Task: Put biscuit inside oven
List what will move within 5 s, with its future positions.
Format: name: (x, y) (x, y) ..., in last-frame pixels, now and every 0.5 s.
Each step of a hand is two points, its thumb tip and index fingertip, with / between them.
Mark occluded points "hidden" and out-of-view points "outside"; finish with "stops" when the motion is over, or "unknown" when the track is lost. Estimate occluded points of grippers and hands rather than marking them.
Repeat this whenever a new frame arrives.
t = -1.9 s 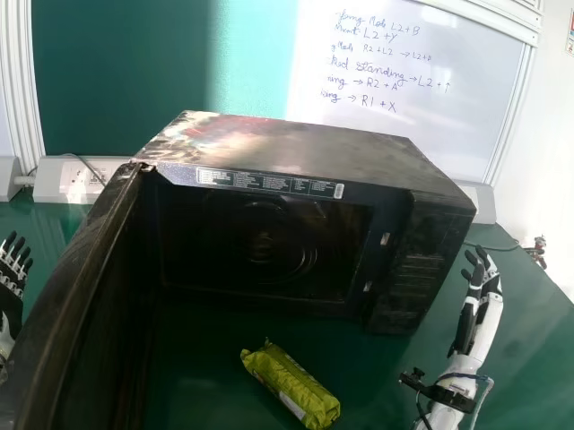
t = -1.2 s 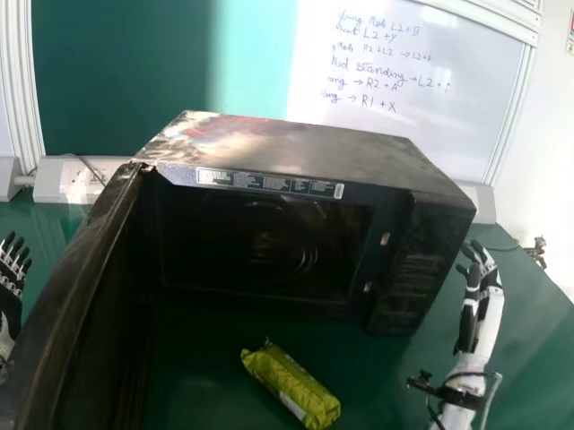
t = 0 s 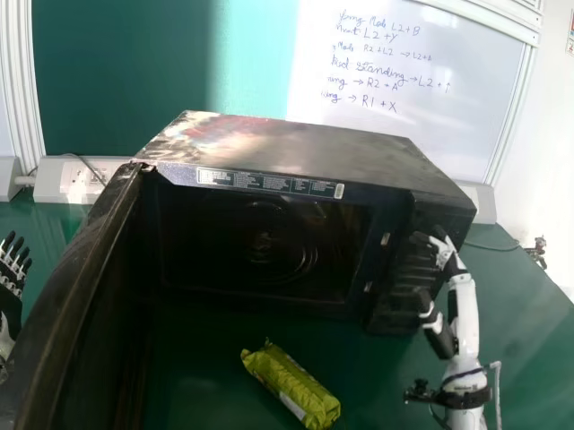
right robot hand: (418, 289)/(412, 237) (375, 313)/(382, 247) (352, 323)/(363, 259) (334, 334)/(348, 274) (318, 350)/(335, 297) (300, 371)/(323, 320) (291, 392)/(318, 338) (288, 407)/(316, 354) (282, 409)/(309, 358) (274, 414)/(303, 362) (275, 425)/(301, 374)

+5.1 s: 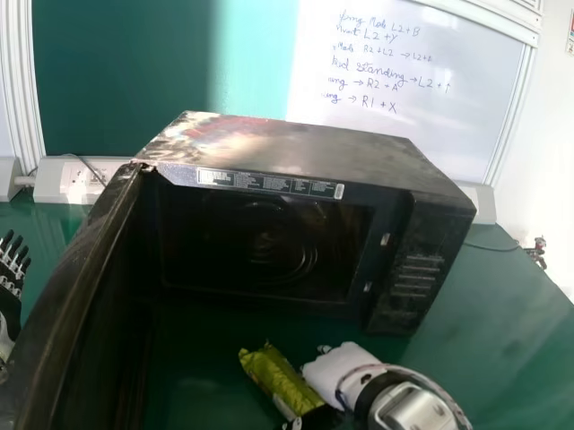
green biscuit packet: (285, 387) (285, 388) (286, 386) (287, 385) (287, 385) (291, 381) (291, 378) (289, 365) (286, 351) (283, 337) (278, 319)
right robot hand: (275, 427)/(301, 377) (274, 424)/(300, 374) (273, 417)/(298, 370) (272, 411)/(297, 367) (274, 406)/(298, 367) (278, 395)/(300, 364) (277, 391)/(300, 361) (275, 377)/(298, 346) (273, 363)/(297, 332) (270, 348)/(294, 316) (263, 330)/(291, 300)

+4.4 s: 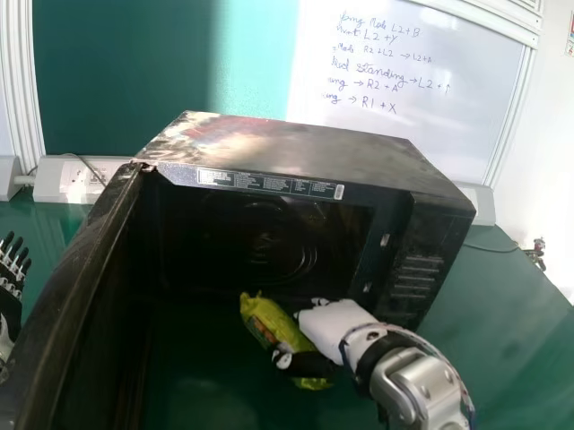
green biscuit packet: (284, 340) (279, 323) (274, 305) (269, 289) (266, 277) (262, 266) (259, 255) (257, 244) (254, 237) (250, 233) (248, 230)
right robot hand: (271, 352)/(295, 320) (265, 333)/(291, 303) (258, 315)/(287, 286) (254, 299)/(283, 271) (252, 286)/(279, 259) (249, 275)/(276, 250) (246, 264)/(273, 240) (245, 253)/(271, 230) (242, 246)/(268, 224) (237, 242)/(264, 220) (235, 239)/(262, 218)

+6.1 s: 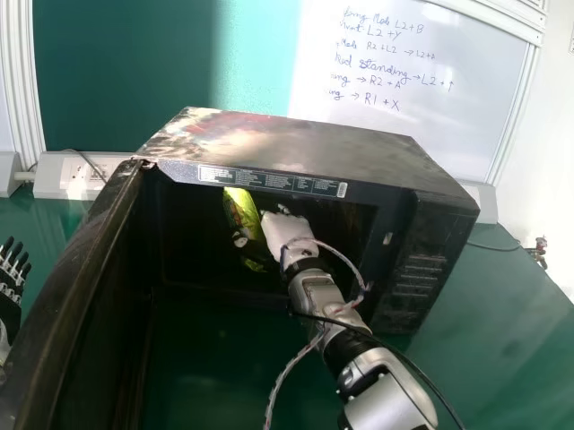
green biscuit packet: (246, 225) (247, 222) (247, 224) (248, 223) (239, 239) (233, 251) stops
right robot hand: (233, 235)/(261, 214) (233, 231)/(262, 211) (233, 233)/(262, 211) (234, 230)/(263, 209) (232, 230)/(262, 211) (229, 230)/(259, 213) (228, 235)/(259, 216) (228, 243)/(259, 222) (228, 250)/(260, 228) (239, 259)/(265, 233) (266, 265)/(286, 239)

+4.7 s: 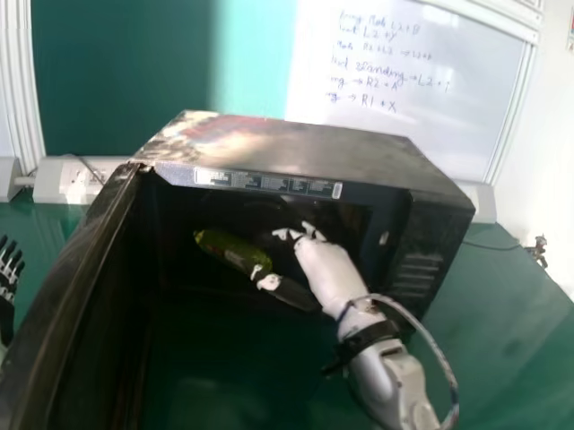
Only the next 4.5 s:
black microwave oven door: (86, 321) (86, 321) (86, 321) (86, 321) (86, 321) (86, 321) (94, 321) (139, 314) (212, 281) (271, 254)
left robot hand: (0, 276)/(5, 236) (0, 277)/(5, 237) (0, 278)/(4, 238) (0, 273)/(15, 237) (1, 266)/(30, 235) (28, 283)/(68, 252) (65, 304)/(100, 269) (96, 312)/(131, 278) (135, 307)/(176, 271) (167, 302)/(212, 266)
right robot hand: (247, 262)/(269, 235) (279, 267)/(297, 242) (345, 267)/(339, 242) (422, 256)/(402, 249) (495, 250)/(465, 256) (496, 253)/(465, 258) (495, 253)/(464, 259) (494, 255)/(463, 260) (491, 255)/(460, 260) (490, 255)/(458, 261)

